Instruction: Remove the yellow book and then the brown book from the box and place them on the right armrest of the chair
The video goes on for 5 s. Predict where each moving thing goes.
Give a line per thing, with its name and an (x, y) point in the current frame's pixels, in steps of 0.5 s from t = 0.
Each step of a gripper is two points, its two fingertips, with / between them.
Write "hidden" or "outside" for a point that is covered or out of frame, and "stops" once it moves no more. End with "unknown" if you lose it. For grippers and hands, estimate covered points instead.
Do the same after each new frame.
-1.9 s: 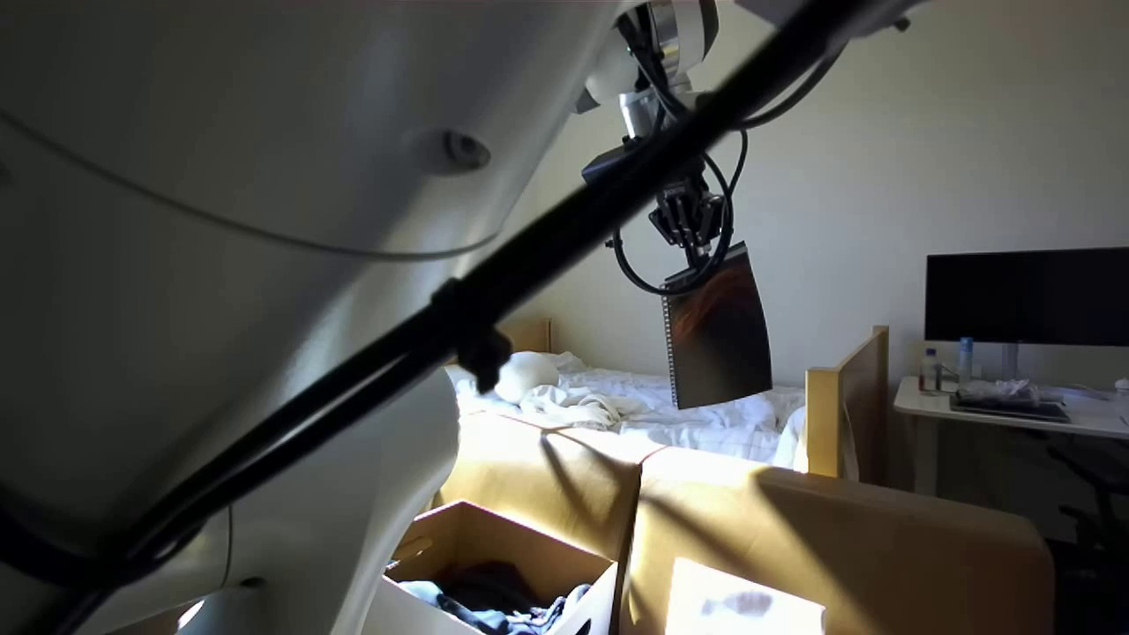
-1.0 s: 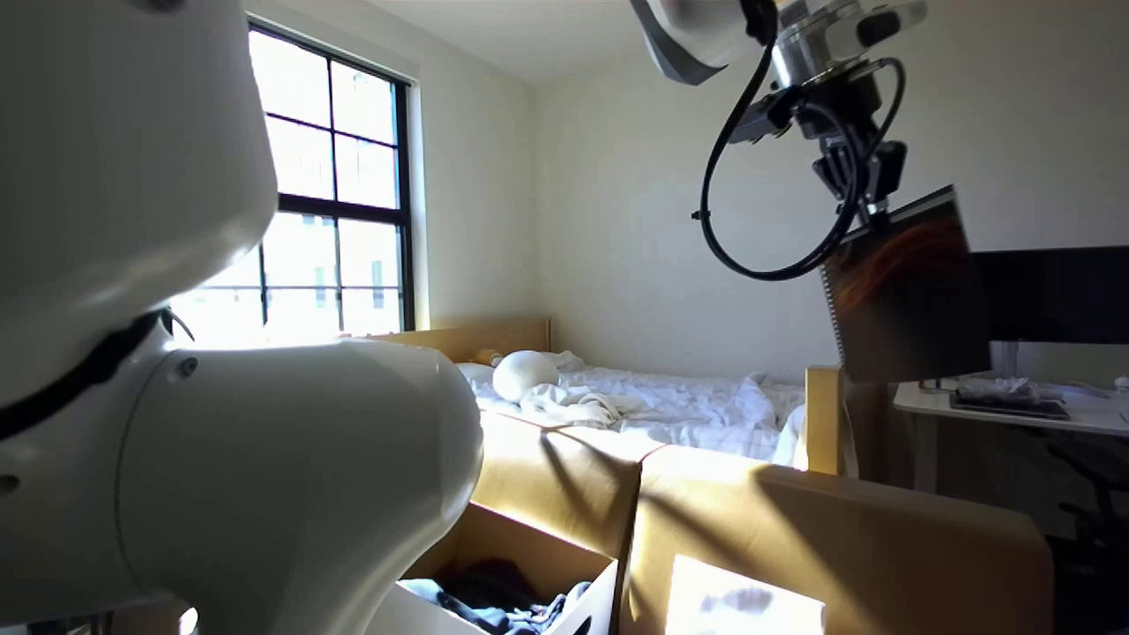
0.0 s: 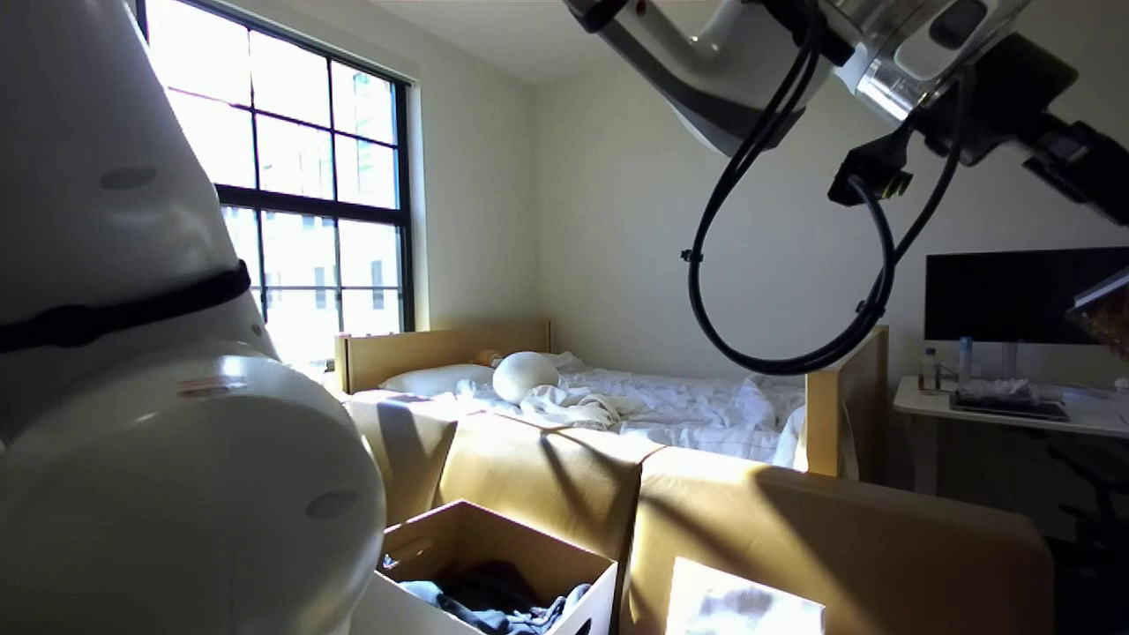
brown spiral-bound book: (1118, 328) (1095, 587) (1101, 576) (1110, 544) (1108, 549) hidden hidden hidden hidden hidden hidden
gripper: outside (1118, 518)/(1121, 515) (1118, 543)/(1120, 539) (1103, 478)/(1103, 474) (1095, 516)/(1095, 511) outside outside outside outside outside outside

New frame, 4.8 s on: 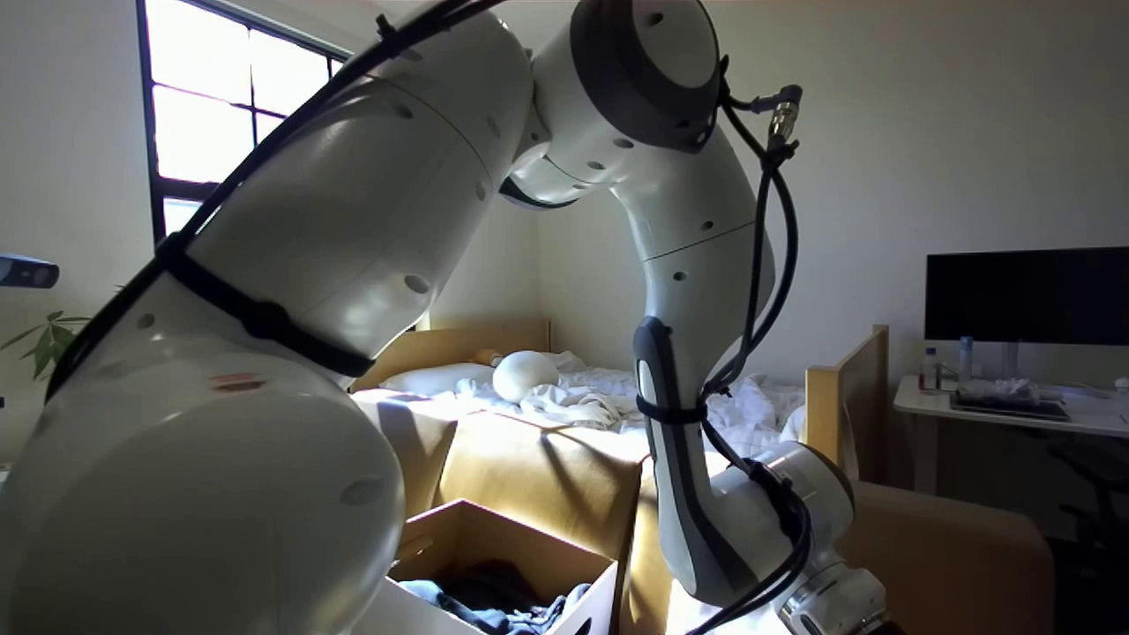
gripper: outside outside outside outside outside outside (1061, 553)/(1030, 524) (1061, 298)/(987, 317) (980, 324)/(903, 324) (971, 379)/(893, 374) (876, 554)/(806, 526)

